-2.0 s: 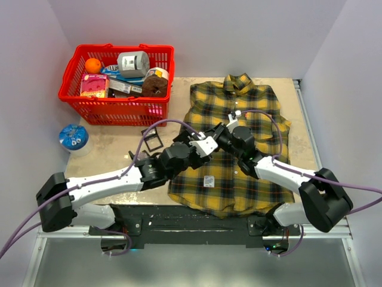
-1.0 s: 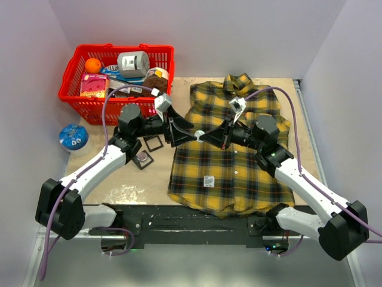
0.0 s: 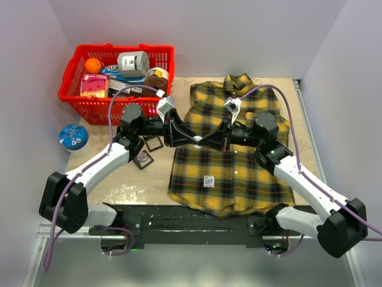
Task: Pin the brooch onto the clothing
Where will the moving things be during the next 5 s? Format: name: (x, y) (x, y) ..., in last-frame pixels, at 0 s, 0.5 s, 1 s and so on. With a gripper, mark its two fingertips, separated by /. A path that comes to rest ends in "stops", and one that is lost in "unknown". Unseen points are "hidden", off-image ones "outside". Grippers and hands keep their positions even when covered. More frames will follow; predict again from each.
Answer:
round white brooch: (198, 142) (198, 141) (197, 138) (197, 137) (197, 137) (197, 137) (197, 135) (194, 130) (190, 122) stops
robot's left gripper: (197, 136)/(196, 141) (197, 138)/(197, 140) (197, 140)/(197, 140) (198, 139)/(198, 140) (197, 139)/(197, 139) (197, 141)/(198, 141) (197, 139)/(197, 139) (198, 137)/(199, 137) (190, 125)/(191, 125) (184, 125)/(184, 125) (185, 124)/(185, 124)
robot's right gripper: (198, 142)/(198, 142) (198, 141)/(198, 141) (198, 138)/(198, 138) (199, 137)/(199, 137) (198, 136)/(198, 136) (198, 139)/(198, 139) (202, 136)/(210, 128) (214, 124)/(227, 120) (213, 121)/(226, 119) (198, 118)/(211, 116) (203, 118)/(215, 116)

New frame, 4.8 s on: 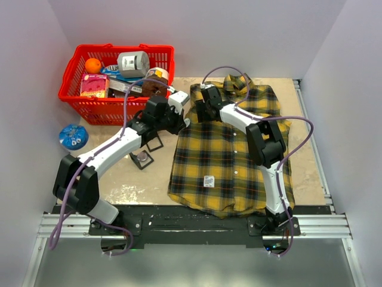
round white brooch: (187, 123) (188, 121) (188, 121) (189, 121) (188, 122) (188, 127) (195, 123) (200, 119) stops
robot's left gripper: (184, 125)/(185, 125) (186, 123)/(186, 123) (187, 123)/(187, 123) (187, 123)/(187, 123) (186, 125)/(186, 125) (186, 129)/(186, 129) (196, 122)/(196, 122) (198, 122)/(198, 122) stops
robot's right gripper: (201, 119)/(214, 116) (205, 117)/(217, 115) (209, 117)/(213, 117) (211, 117)/(211, 117) (210, 115)/(210, 115) (209, 112)/(209, 112) (208, 110)/(216, 109) (208, 110)/(215, 109) (210, 115)/(214, 115) (210, 115)/(210, 115) (209, 119)/(209, 119)

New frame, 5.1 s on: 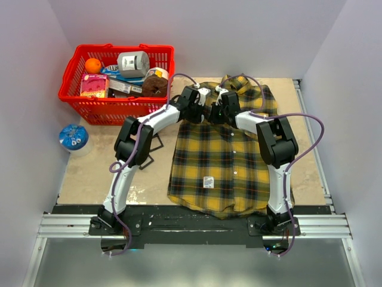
robot's right gripper: (209, 120)/(209, 120) (208, 117)/(208, 117) (206, 120)/(206, 120) (205, 118)/(205, 118) (204, 119)/(204, 119) (204, 123)/(204, 123) (203, 123)/(203, 123) (209, 116)/(216, 116) (210, 123)/(218, 123) (207, 123)/(215, 123) (206, 124)/(213, 123)

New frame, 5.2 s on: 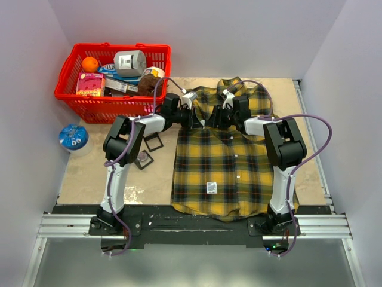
robot's left gripper: (201, 126)/(202, 126) (201, 126)/(201, 126) (201, 125)/(201, 125) (201, 125)/(201, 125) (200, 125)/(200, 125) (200, 125)/(200, 125) (199, 125)/(200, 125) (199, 125)/(199, 125) (198, 125)/(198, 125) (195, 124)/(201, 126) (188, 123)/(199, 127)

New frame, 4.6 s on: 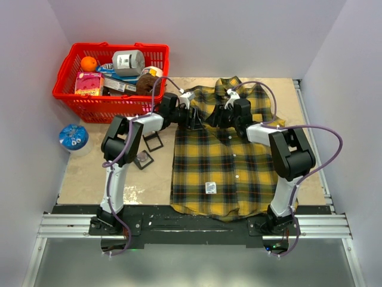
robot's left gripper: (194, 124)/(202, 127) (185, 117)/(197, 122) (186, 117)/(200, 127) (163, 135)/(177, 146) (134, 145)/(151, 152) (132, 150)/(145, 156) (135, 151)/(146, 156) (136, 151)/(149, 157) (137, 152)/(149, 158) (140, 154)/(149, 159) (140, 152)/(148, 156)
robot's right gripper: (207, 120)/(215, 120) (211, 118)/(220, 117) (220, 118)/(231, 117) (229, 123)/(241, 121) (237, 123)/(251, 120) stops

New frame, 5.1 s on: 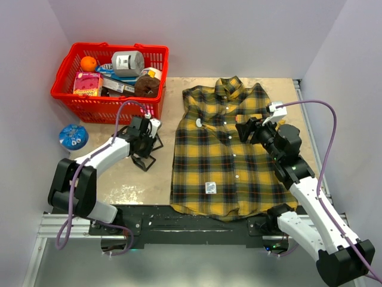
round pink brooch: hidden hidden (183, 139) (194, 140) (196, 140) hidden hidden hidden hidden hidden hidden
robot's left gripper: (140, 150)/(147, 154) (149, 130)/(157, 133) (183, 136)/(189, 136) (192, 135)/(196, 134) (192, 137)/(197, 136) (190, 138)/(197, 137) (187, 135)/(196, 132) (193, 144)/(201, 136) (191, 149)/(198, 140) (190, 152)/(195, 143) (192, 151)/(194, 147)
robot's right gripper: (237, 124)/(251, 121) (231, 127)/(243, 124) (207, 144)/(216, 140) (195, 148)/(203, 144) (194, 143)/(199, 140) (196, 141)/(196, 141) (199, 139)/(199, 139) (194, 146)/(194, 146) (196, 146)/(196, 146) (192, 151)/(192, 151) (192, 151)/(192, 151)

